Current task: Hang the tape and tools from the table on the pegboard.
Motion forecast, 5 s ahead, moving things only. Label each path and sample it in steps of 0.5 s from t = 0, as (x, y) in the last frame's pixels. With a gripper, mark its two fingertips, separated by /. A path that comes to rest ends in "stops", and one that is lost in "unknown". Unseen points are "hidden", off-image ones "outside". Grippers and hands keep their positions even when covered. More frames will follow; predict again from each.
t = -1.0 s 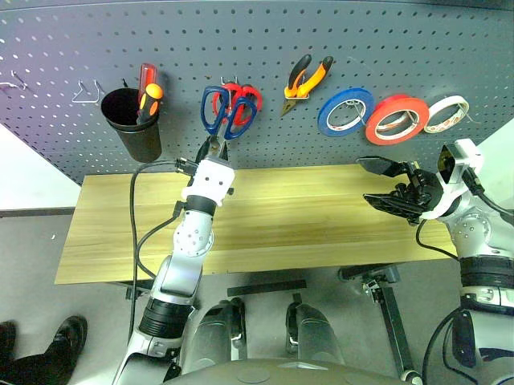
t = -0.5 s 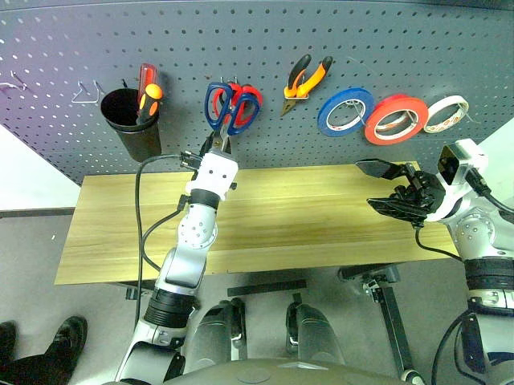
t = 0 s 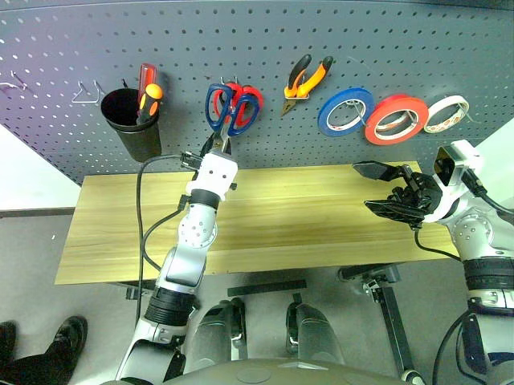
blue-handled scissors: (230, 118) (230, 114) (242, 122) (241, 126) (235, 124) (236, 123) (237, 122) stops
left gripper: (214, 132)/(229, 137) (214, 129)/(230, 134) (227, 136)/(241, 141) (230, 141)/(243, 145) (208, 150)/(252, 154) (186, 170)/(227, 173) (164, 189)/(203, 193) (159, 197)/(194, 200) (169, 197)/(201, 201) (177, 202)/(202, 204) (186, 206)/(198, 208)
right gripper: (352, 165)/(364, 202) (351, 164)/(362, 201) (349, 166)/(361, 202) (349, 166)/(361, 202) (349, 167)/(360, 203) (342, 171)/(354, 209) (334, 176)/(349, 216) (330, 184)/(344, 225) (329, 188)/(342, 229) (326, 190)/(335, 228) (326, 188)/(335, 226)

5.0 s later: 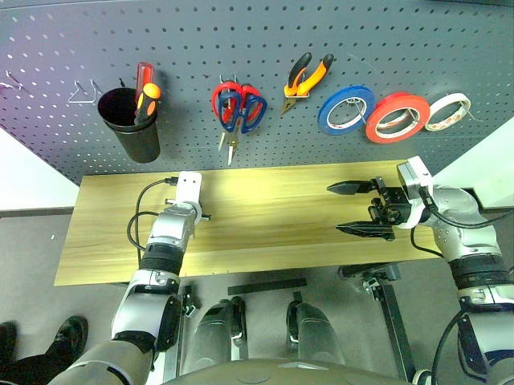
blue-handled screwdriver: hidden hidden (185, 209) (187, 192) (193, 168) (169, 132) (135, 60) (124, 55) (126, 90) (129, 98) (131, 100)
left gripper: (186, 206)/(198, 208) (189, 206)/(197, 208) (181, 202)/(191, 204) (181, 191)/(193, 193) (187, 166)/(200, 170) (160, 132)/(178, 133) (124, 60)/(145, 64) (114, 51)/(134, 55) (96, 63)/(134, 69) (85, 54)/(142, 59) (141, 85)/(190, 97)
right gripper: (326, 188)/(335, 226) (327, 188)/(337, 225) (330, 176)/(340, 213) (338, 167)/(347, 202) (344, 161)/(351, 193) (352, 156)/(361, 193) (351, 157)/(360, 200) (350, 156)/(359, 201) (349, 155)/(359, 199) (349, 155)/(359, 198) (345, 154)/(355, 196)

